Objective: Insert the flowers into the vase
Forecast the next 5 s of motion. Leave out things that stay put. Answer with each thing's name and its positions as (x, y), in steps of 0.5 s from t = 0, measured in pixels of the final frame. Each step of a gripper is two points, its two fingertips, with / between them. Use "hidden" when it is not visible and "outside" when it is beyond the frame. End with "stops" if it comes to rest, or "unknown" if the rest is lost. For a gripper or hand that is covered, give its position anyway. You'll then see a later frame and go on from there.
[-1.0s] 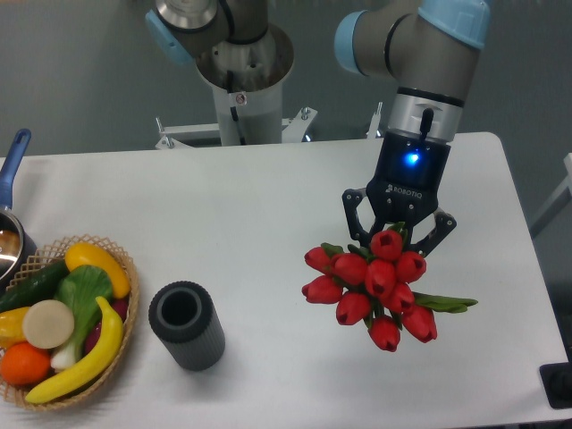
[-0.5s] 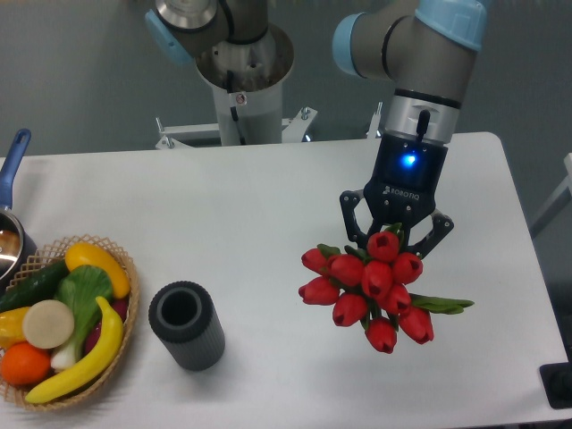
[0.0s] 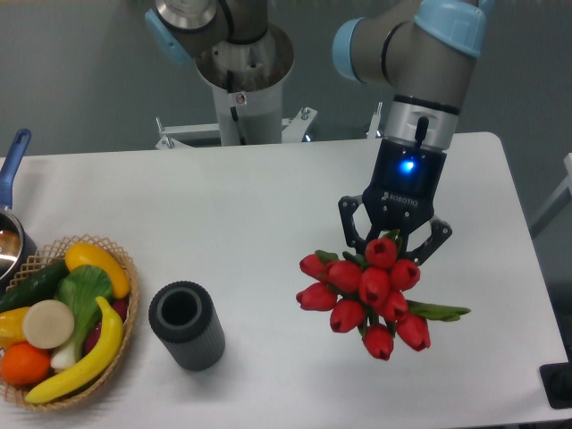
red tulip bouquet: (369, 294) (311, 327) (246, 286) (180, 244) (127, 210) (117, 226) (120, 246) (115, 257) (112, 255) (125, 275) (151, 299)
gripper: (388, 286)/(361, 279) (343, 324)/(317, 314) (257, 332)/(233, 316) (172, 287)/(152, 264) (151, 255)/(133, 230) (140, 268)/(123, 243) (146, 289)/(130, 264) (144, 291)/(129, 267) (134, 283)/(120, 259) (146, 302)/(132, 278) (171, 319)/(157, 296)

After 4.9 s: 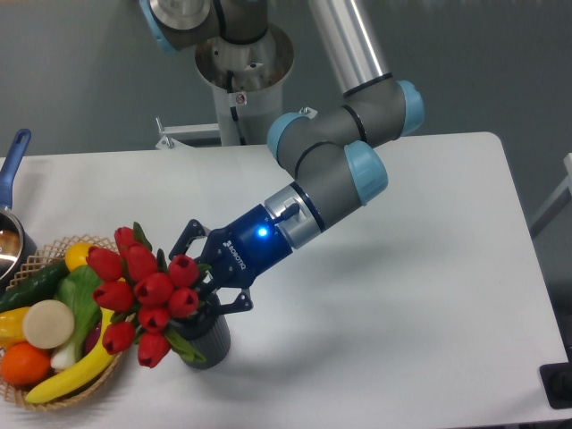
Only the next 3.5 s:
red tulip bouquet: (147, 298) (165, 304) (181, 312) (185, 315) (183, 311) (185, 308) stops
gripper: (168, 318)/(154, 295) (181, 320)/(166, 297) (192, 327)/(175, 303) (204, 333)/(173, 288) (221, 335)/(182, 288) (250, 306)/(204, 269) (350, 258)/(296, 243) (433, 183)/(381, 164)

